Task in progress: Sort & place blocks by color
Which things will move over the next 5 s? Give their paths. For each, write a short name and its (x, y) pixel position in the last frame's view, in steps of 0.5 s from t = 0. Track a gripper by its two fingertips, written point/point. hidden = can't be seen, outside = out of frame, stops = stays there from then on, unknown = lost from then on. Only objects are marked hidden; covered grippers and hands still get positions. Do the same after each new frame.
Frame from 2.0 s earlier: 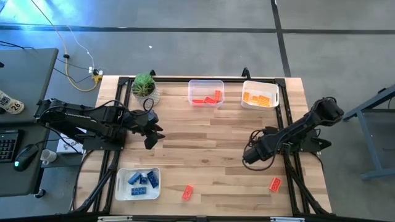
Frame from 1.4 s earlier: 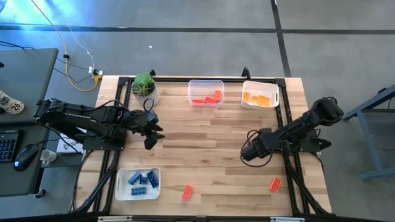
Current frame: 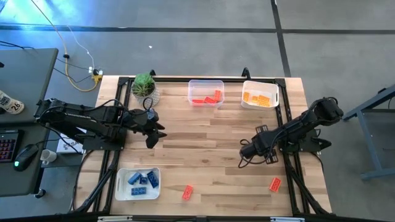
robot's right gripper: (269, 149)/(266, 140) (269, 150)/(266, 141) (268, 150)/(266, 141) (267, 150)/(266, 145) (254, 145)/(255, 141) (245, 115)/(247, 111) (255, 96)/(259, 94) (253, 99)/(263, 95) (242, 109)/(253, 104) (233, 131)/(245, 127) (243, 149)/(256, 148)

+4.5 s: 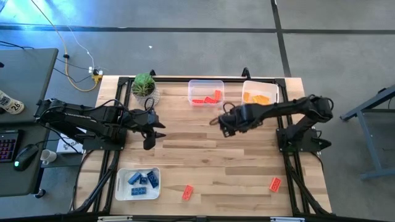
robot's left gripper: (165, 128)/(166, 135) (165, 127)/(166, 134) (166, 127)/(166, 134) (166, 127)/(166, 134) (166, 126)/(166, 133) (165, 124)/(166, 131) (165, 124)/(166, 131) (165, 120)/(167, 127) stops
robot's right gripper: (233, 130)/(245, 126) (242, 148)/(255, 147) (255, 161)/(269, 162) (266, 160)/(281, 161) (264, 174)/(278, 173) (271, 184)/(277, 172) (281, 188)/(276, 175) (282, 189)/(274, 177) (279, 189)/(271, 178) (277, 187)/(275, 183) (255, 175)/(255, 170)

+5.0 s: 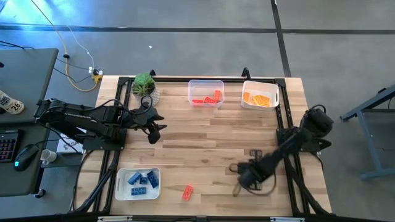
robot's left gripper: (164, 119)/(167, 126) (165, 121)/(166, 128) (165, 120)/(167, 127) (165, 120)/(167, 127) (165, 120)/(167, 127) (164, 119)/(166, 127) (166, 122)/(169, 129) (177, 130)/(180, 137) (176, 154)/(181, 160) (178, 166)/(183, 170) (183, 172)/(189, 178)
robot's right gripper: (253, 174)/(253, 169) (218, 143)/(220, 139) (204, 104)/(207, 101) (210, 93)/(213, 91) (207, 93)/(214, 89) (200, 86)/(208, 81) (200, 88)/(208, 84) (208, 95)/(216, 90) (212, 97)/(220, 91) (212, 99)/(220, 93) (216, 100)/(223, 93)

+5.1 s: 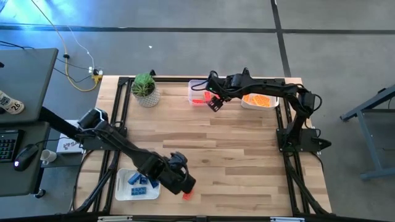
red block: (188, 192) hidden hidden hidden (188, 191) (189, 187) hidden hidden (199, 97) (200, 95) (201, 94)
robot's left gripper: (183, 173)/(190, 178) (182, 177)/(189, 183) (183, 182)/(190, 187) (184, 184)/(191, 190) (185, 188)/(192, 193) (186, 187)/(189, 191) (185, 168)/(187, 171) (187, 130)/(190, 134) (185, 101)/(187, 104) (194, 90)/(196, 94) (199, 83)/(202, 87)
robot's right gripper: (217, 101)/(224, 93) (218, 102)/(225, 95) (217, 102)/(225, 95) (216, 101)/(224, 95) (215, 101)/(223, 94) (215, 101)/(223, 94) (218, 102)/(225, 94) (227, 103)/(234, 95) (227, 103)/(235, 96) (227, 102)/(236, 97) (224, 105)/(234, 101)

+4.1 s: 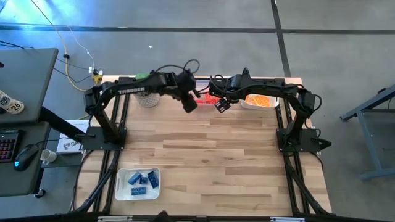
robot's left gripper: (187, 98)/(189, 101) (195, 88)/(198, 92) (199, 81)/(203, 86) (196, 83)/(200, 89) (185, 82)/(188, 89) (161, 91)/(164, 97) (147, 98)/(151, 103) (149, 101)/(152, 106) stops
robot's right gripper: (227, 103)/(235, 96) (226, 102)/(236, 98) (224, 106)/(234, 102) (222, 110)/(232, 105) (215, 112)/(224, 107) (205, 116)/(214, 110) (203, 112)/(212, 107) (204, 111)/(212, 105) (218, 103)/(225, 95) (230, 106)/(235, 99) (239, 117)/(242, 109)

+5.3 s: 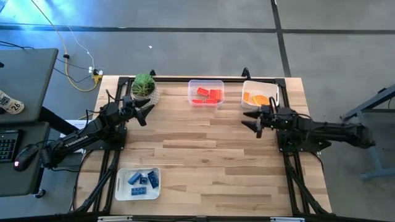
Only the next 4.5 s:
robot's right gripper: (241, 121)/(243, 114) (245, 121)/(246, 112) (249, 120)/(250, 111) (248, 116)/(250, 109) stops

